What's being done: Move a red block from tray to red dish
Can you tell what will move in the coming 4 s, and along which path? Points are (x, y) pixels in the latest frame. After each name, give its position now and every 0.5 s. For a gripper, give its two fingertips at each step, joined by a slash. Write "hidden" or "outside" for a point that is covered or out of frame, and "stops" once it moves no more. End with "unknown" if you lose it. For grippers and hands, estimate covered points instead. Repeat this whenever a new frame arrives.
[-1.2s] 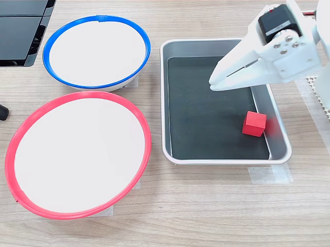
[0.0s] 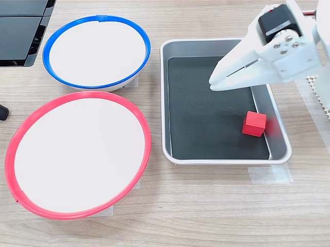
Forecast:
red block: (254, 124) (254, 124) (254, 124) (254, 124) (192, 134) (130, 145) (68, 155) (71, 160) (74, 165)
white robot gripper: (210, 83)/(211, 89) (225, 88)/(227, 91) (261, 114)/(263, 112) (255, 140)/(257, 119) (187, 142)/(194, 127) (120, 144)/(131, 135) (53, 146)/(69, 143) (117, 120)/(126, 120) (181, 94)/(184, 98)

